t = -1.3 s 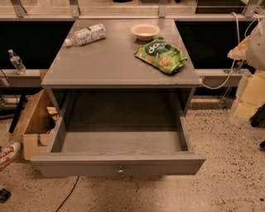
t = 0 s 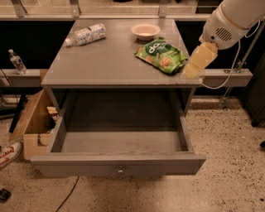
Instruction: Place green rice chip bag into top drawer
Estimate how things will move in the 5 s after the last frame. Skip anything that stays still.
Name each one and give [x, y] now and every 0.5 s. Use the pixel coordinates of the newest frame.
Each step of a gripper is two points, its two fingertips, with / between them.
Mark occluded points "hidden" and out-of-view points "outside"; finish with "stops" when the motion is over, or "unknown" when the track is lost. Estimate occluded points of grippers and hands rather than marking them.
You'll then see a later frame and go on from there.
green rice chip bag: [161, 56] [161, 56] [161, 56] [161, 56] [161, 56] [161, 56] [161, 57] [158, 55] [158, 47] [156, 43] [154, 49]
robot gripper with yellow fingers: [185, 79]/[192, 55] [172, 75]/[179, 51] [159, 70]/[166, 47] [150, 66]/[158, 44] [146, 65]/[155, 44] [146, 66]/[154, 47] [146, 66]/[154, 49] [150, 58]/[154, 51] [156, 47]/[157, 43] [155, 43]/[157, 39] [154, 49]/[155, 45]

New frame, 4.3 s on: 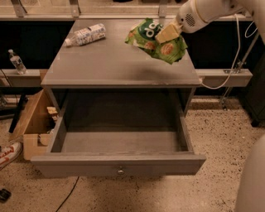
green rice chip bag: [157, 41] [155, 47] [154, 65] [154, 88] [149, 102] [143, 112] [136, 122] [134, 120] [132, 119] [132, 121] [135, 126]
robot gripper with yellow fingers: [156, 41]/[158, 37] [154, 47]/[156, 43] [153, 65]/[155, 60] [153, 88]/[155, 83] [148, 102]/[150, 97] [142, 112]/[144, 108] [136, 122]/[137, 118] [134, 120]/[135, 117] [132, 119]/[133, 116] [130, 122]/[132, 116] [127, 130]/[132, 117]

